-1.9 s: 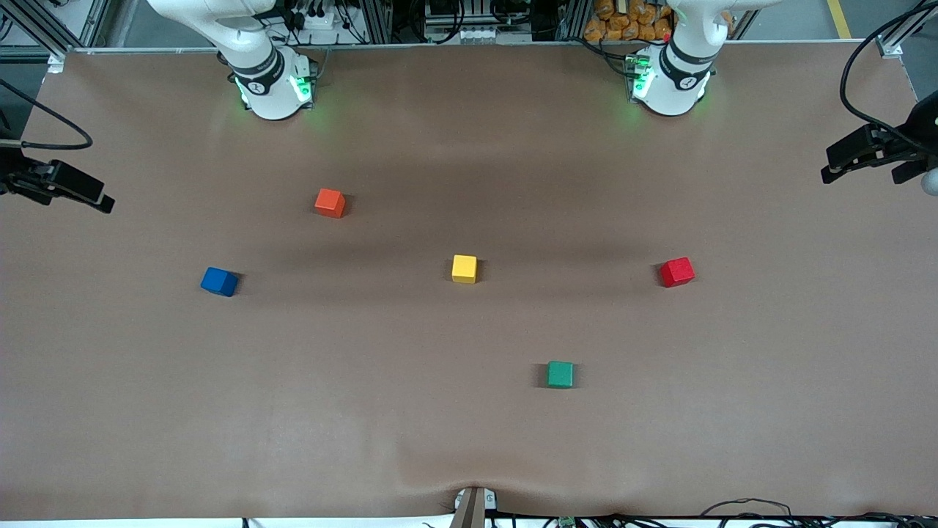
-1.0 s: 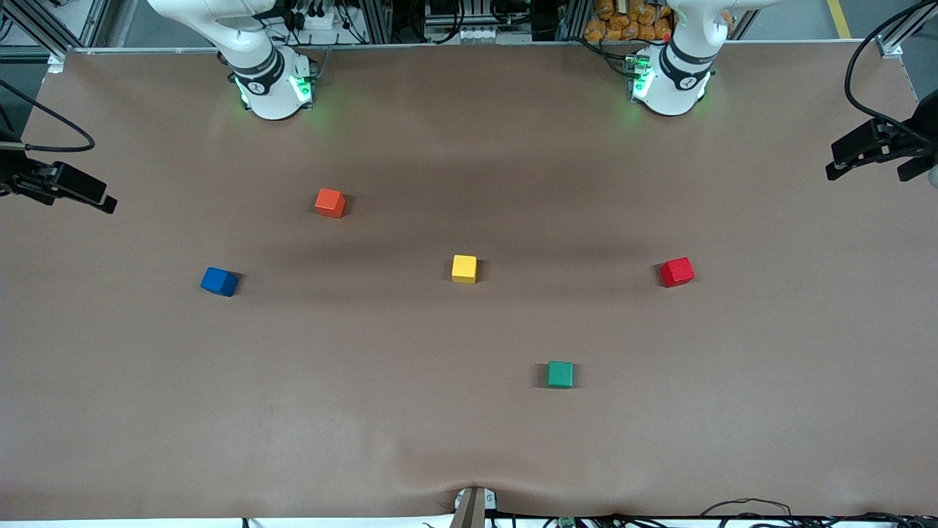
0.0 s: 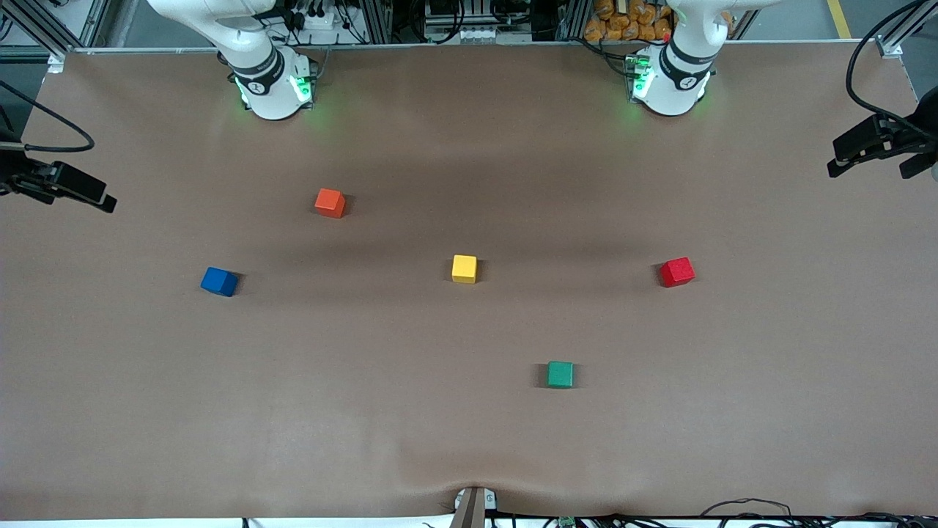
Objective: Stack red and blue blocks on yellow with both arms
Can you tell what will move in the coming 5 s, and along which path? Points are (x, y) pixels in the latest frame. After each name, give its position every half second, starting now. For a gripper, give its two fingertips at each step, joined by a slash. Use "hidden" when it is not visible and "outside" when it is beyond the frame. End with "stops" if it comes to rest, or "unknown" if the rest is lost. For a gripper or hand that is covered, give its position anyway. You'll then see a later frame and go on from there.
robot's left gripper: (834, 174)/(902, 173) (833, 174)/(901, 173) (833, 174)/(901, 173) (830, 176)/(898, 175) (785, 216)/(842, 213) (715, 255)/(762, 245) (692, 271)/(732, 258) (678, 269)/(714, 256) (667, 275)/(701, 262) (663, 277)/(693, 265) (667, 276)/(686, 269)
robot's right gripper: (58, 199)/(113, 207) (55, 199)/(110, 207) (53, 199)/(108, 207) (53, 199)/(108, 207) (53, 198)/(108, 207) (53, 198)/(107, 207) (55, 200)/(109, 208) (77, 216)/(129, 225) (105, 233)/(155, 242) (150, 269)/(191, 279) (169, 263)/(207, 274)

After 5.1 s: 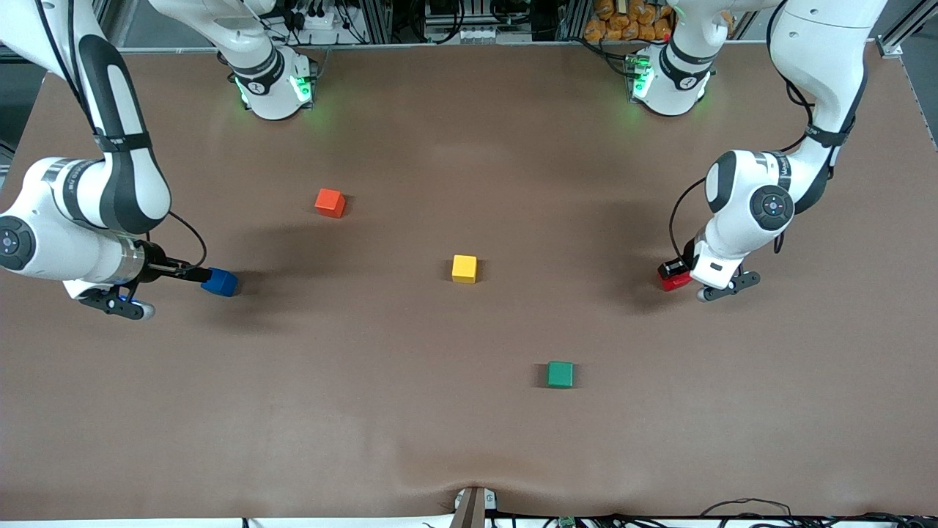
red block: (676, 276) (652, 275) (587, 268) (519, 261) (480, 256) (466, 256) stops
robot's left gripper: (667, 277)/(686, 270) (650, 279)/(673, 274) (572, 265)/(599, 263) (494, 266)/(519, 266) (468, 254)/(493, 254) (459, 257)/(482, 258) stops
robot's right gripper: (170, 263)/(207, 274) (173, 265)/(210, 274) (179, 268)/(215, 276) (180, 274)/(216, 283) (183, 274)/(217, 282) (190, 278)/(223, 286) (203, 278)/(235, 285) (211, 279)/(230, 282) stops

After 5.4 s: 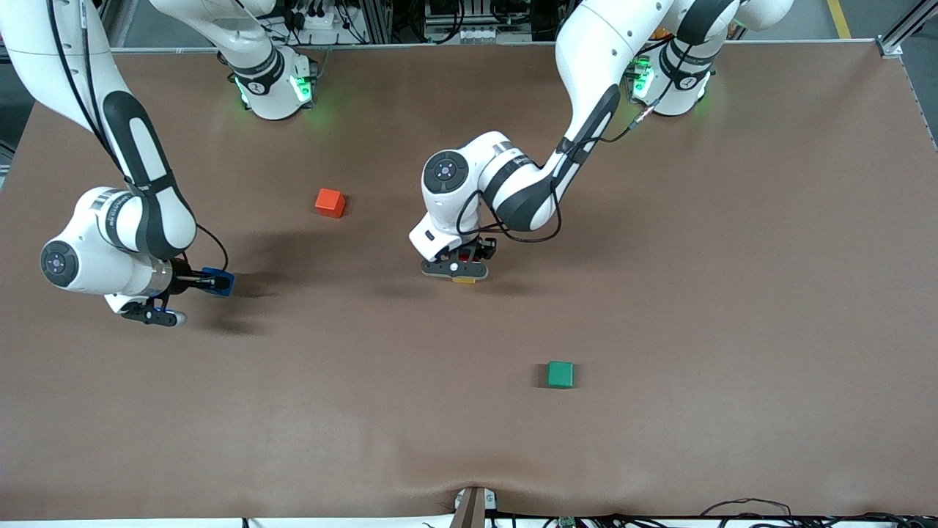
blue block: (215, 282) (212, 282) (208, 283) (213, 281) (258, 277) (308, 273) (367, 275) (420, 279) (444, 273) (460, 266) (462, 263)
robot's left gripper: (454, 259)/(477, 261) (448, 259)/(486, 261) (441, 262)/(482, 264) (437, 251)/(482, 254) (456, 232)/(507, 233) (550, 192)/(610, 186) (681, 180)/(748, 172) (724, 169)/(791, 164) (774, 136)/(838, 134) (754, 141)/(819, 142) (791, 136)/(854, 131)
robot's right gripper: (206, 279)/(225, 282) (204, 279)/(224, 282) (198, 281)/(218, 283) (196, 279)/(218, 281) (253, 275)/(277, 276) (299, 271)/(324, 274) (354, 268)/(379, 273) (410, 277)/(435, 282) (437, 269)/(460, 275) (449, 259)/(472, 265) (449, 257)/(473, 262)

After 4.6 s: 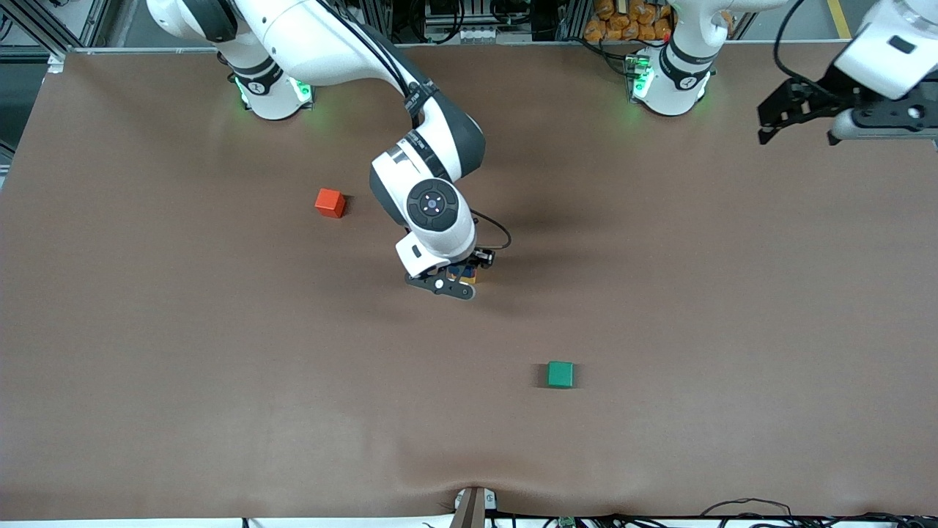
robot's left gripper: (767, 142)/(831, 141) (788, 134)/(851, 130) (793, 137)/(856, 132) (790, 146)/(852, 142) (790, 147)/(852, 143) (788, 147)/(850, 143) stops
robot's right gripper: (450, 257)/(474, 263) (449, 257)/(472, 262) (452, 252)/(475, 257) (451, 252)/(475, 256) (441, 252)/(481, 260) (397, 256)/(441, 270) (296, 267)/(342, 285) (178, 259)/(221, 283) (73, 226)/(122, 248) (46, 194)/(97, 217) (69, 182)/(116, 202)

